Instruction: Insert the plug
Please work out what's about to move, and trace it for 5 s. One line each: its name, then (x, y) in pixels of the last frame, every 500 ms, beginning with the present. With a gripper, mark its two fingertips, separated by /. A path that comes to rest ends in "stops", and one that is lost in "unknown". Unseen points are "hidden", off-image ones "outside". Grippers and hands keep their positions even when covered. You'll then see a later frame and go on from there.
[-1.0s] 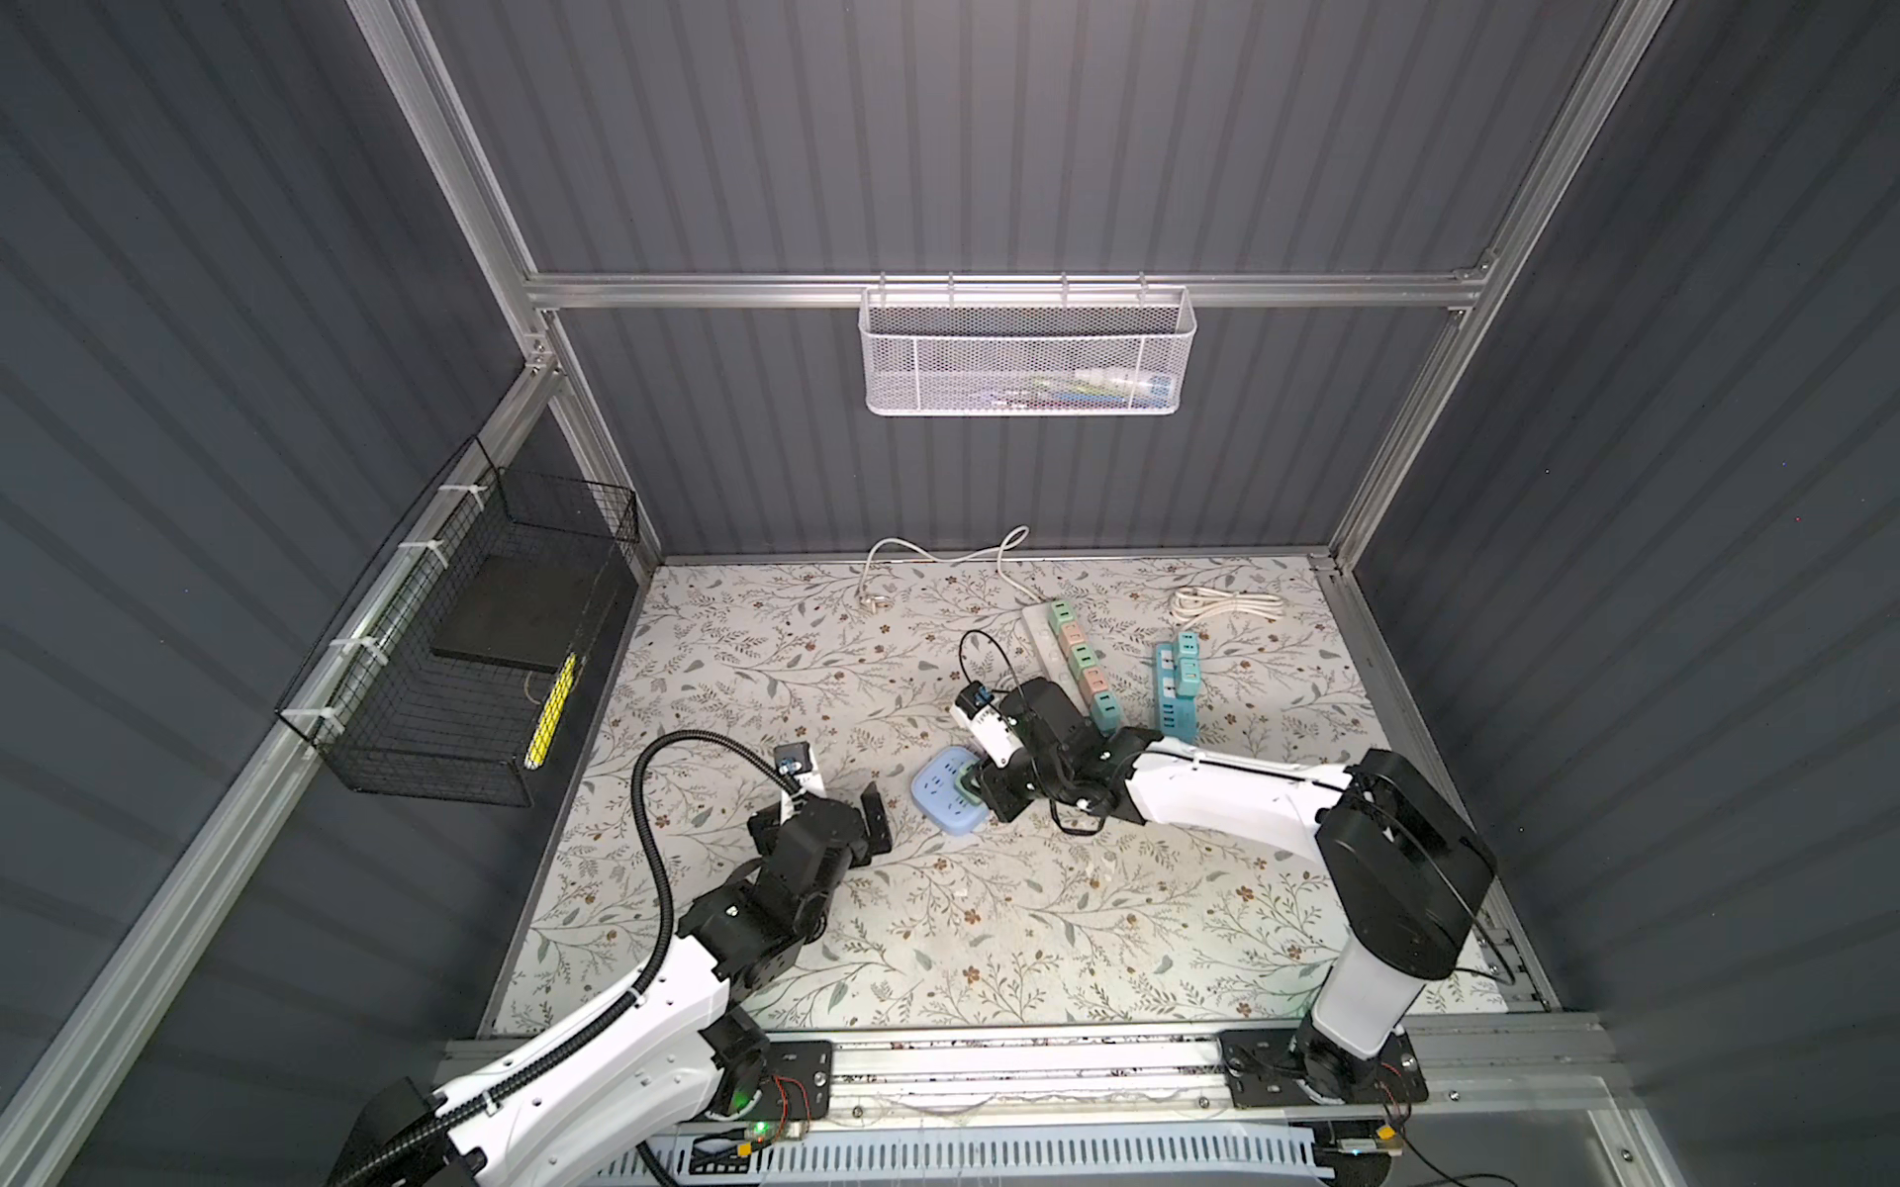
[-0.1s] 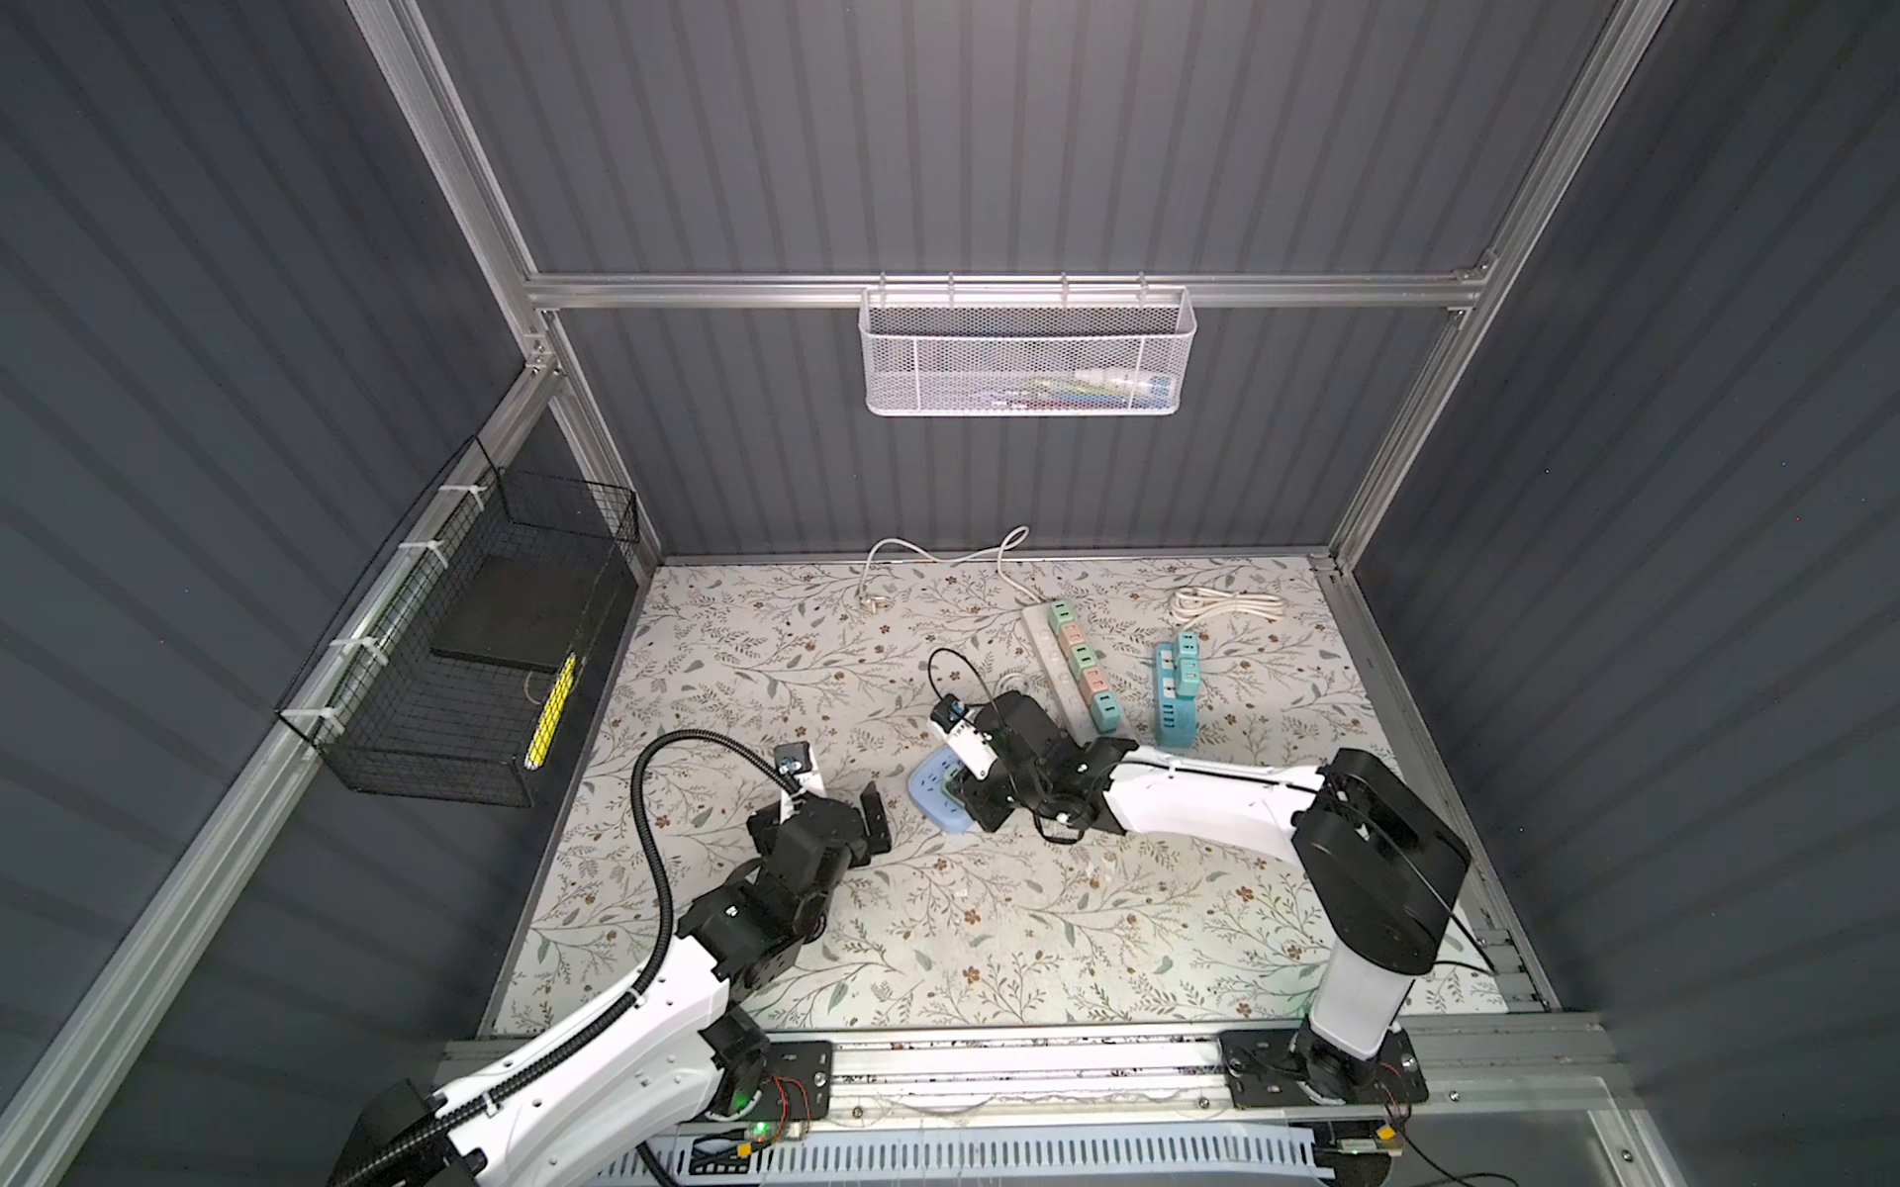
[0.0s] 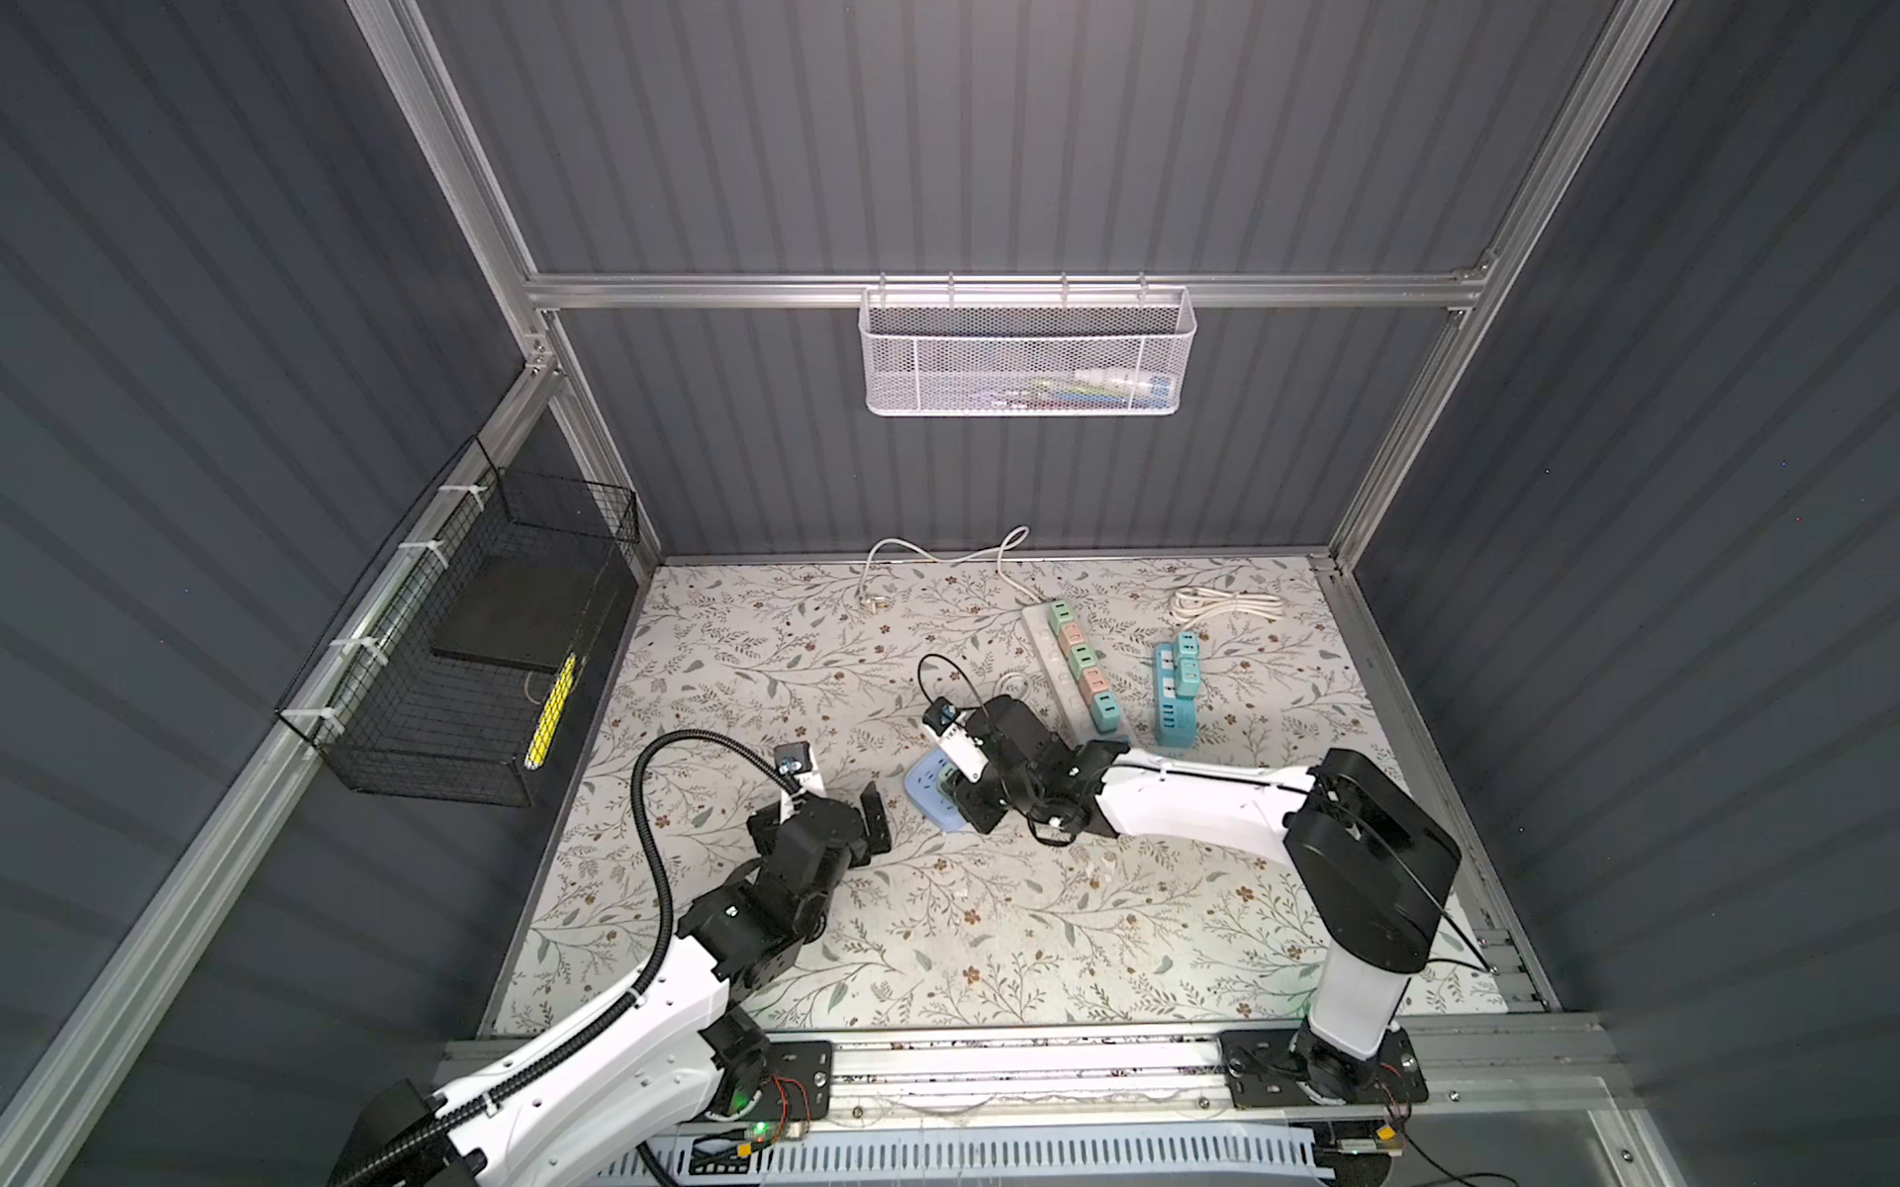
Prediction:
left gripper: (778, 798)/(873, 783) (778, 798)/(873, 780) (778, 795)/(873, 777) (778, 790)/(875, 773) (779, 788)/(877, 770) (784, 784)/(881, 769) (792, 778)/(889, 767) (796, 775)/(897, 766) stops
right gripper: (944, 789)/(962, 772) (935, 786)/(953, 769) (932, 783)/(950, 766) (940, 788)/(957, 768) (948, 781)/(964, 762) (991, 756)/(996, 731) (1062, 739)/(1055, 702) (1075, 764)/(1069, 726) (1076, 752)/(1071, 712) (1123, 726)/(1120, 683) (1154, 720)/(1154, 677)

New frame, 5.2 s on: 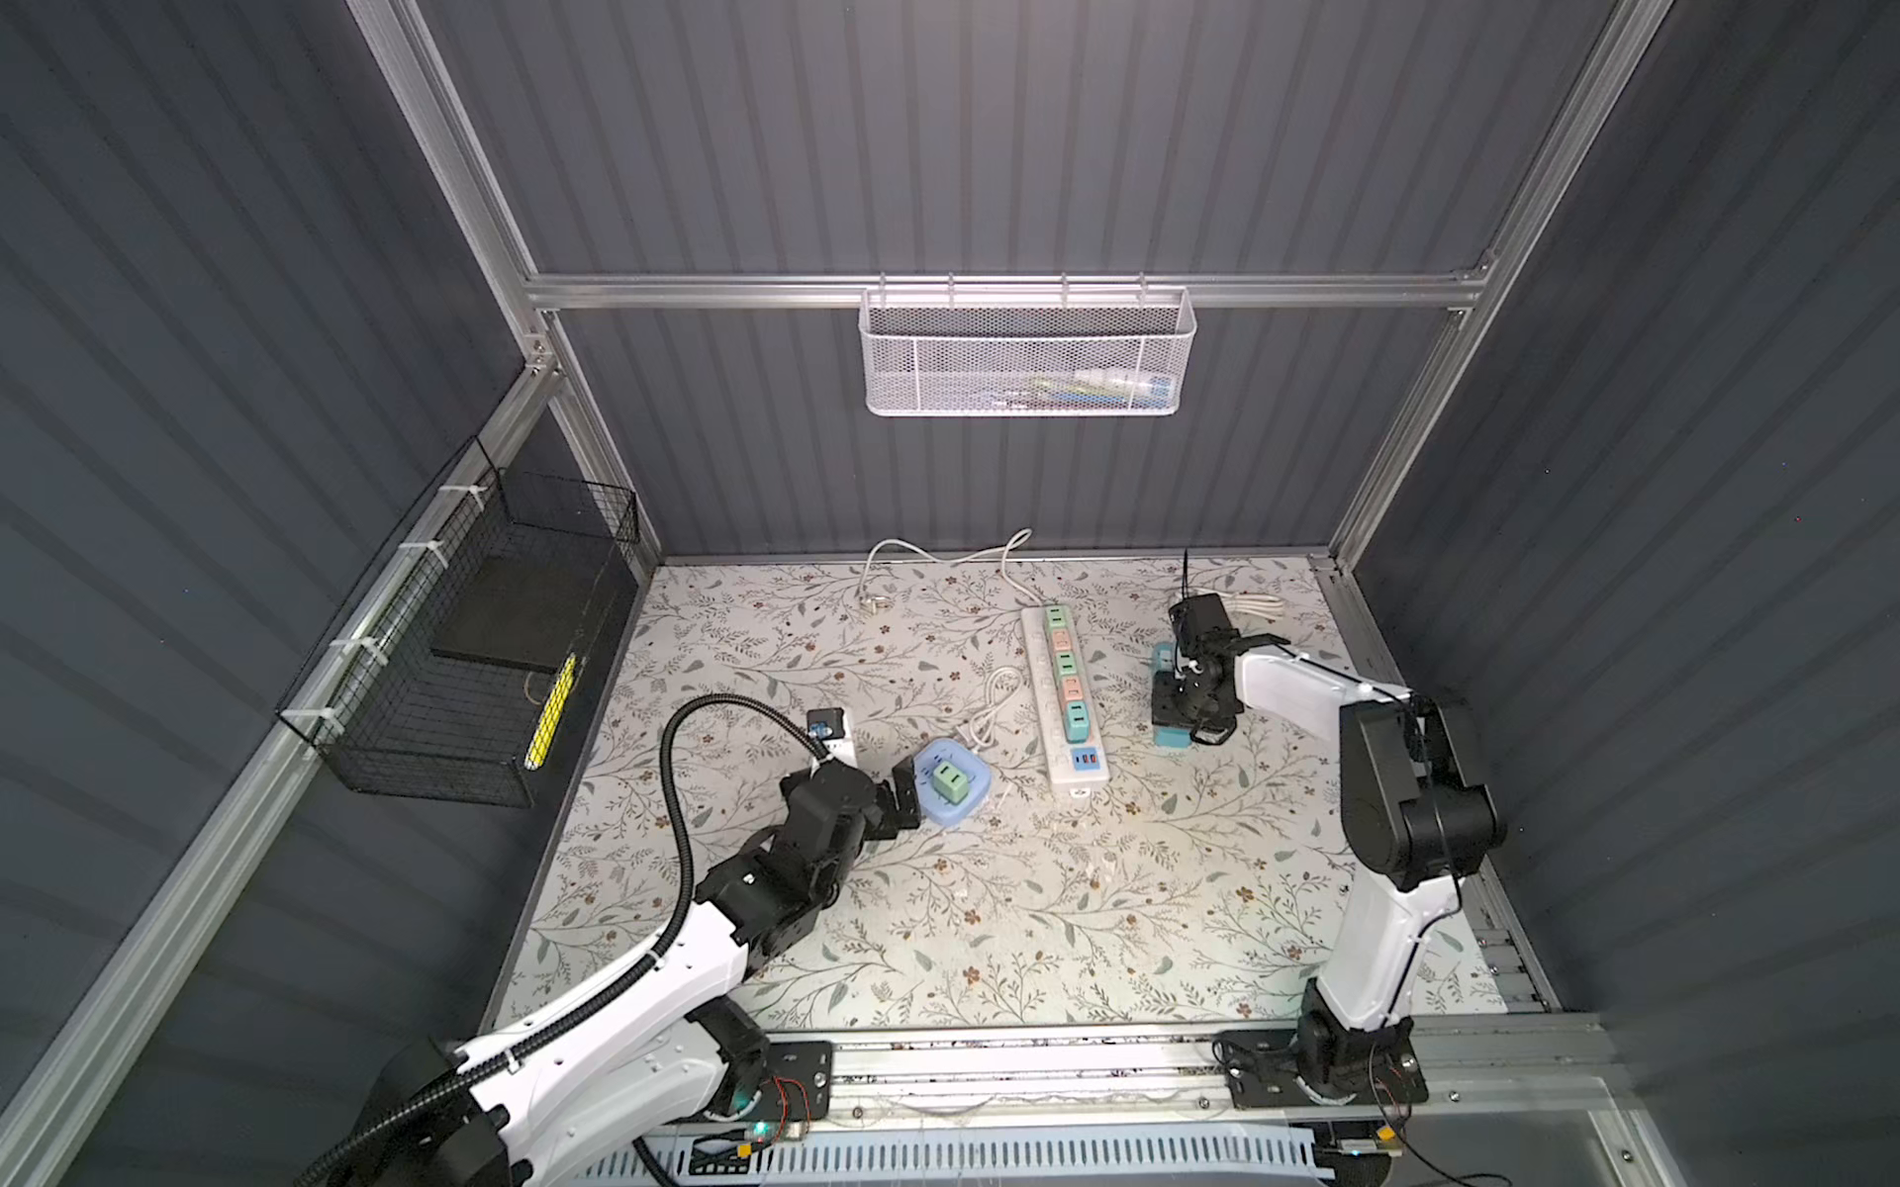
teal power strip: (1173, 691) (1132, 700) (1116, 703) stops
left gripper: (804, 769)/(906, 760) (807, 766)/(908, 758) (810, 750)/(910, 742) (819, 702)/(917, 697) (808, 699)/(904, 704) (752, 713)/(844, 714) (709, 742)/(796, 733) (739, 712)/(819, 703) stops
right gripper: (1158, 721)/(1158, 680) (1120, 732)/(1118, 690) (1111, 729)/(1107, 686) (1136, 692)/(1126, 643) (1153, 694)/(1143, 644) (1165, 704)/(1156, 652) (1173, 706)/(1167, 650) (1182, 715)/(1179, 662) (1193, 775)/(1196, 727) (1241, 736)/(1259, 685) (1235, 745)/(1244, 694)

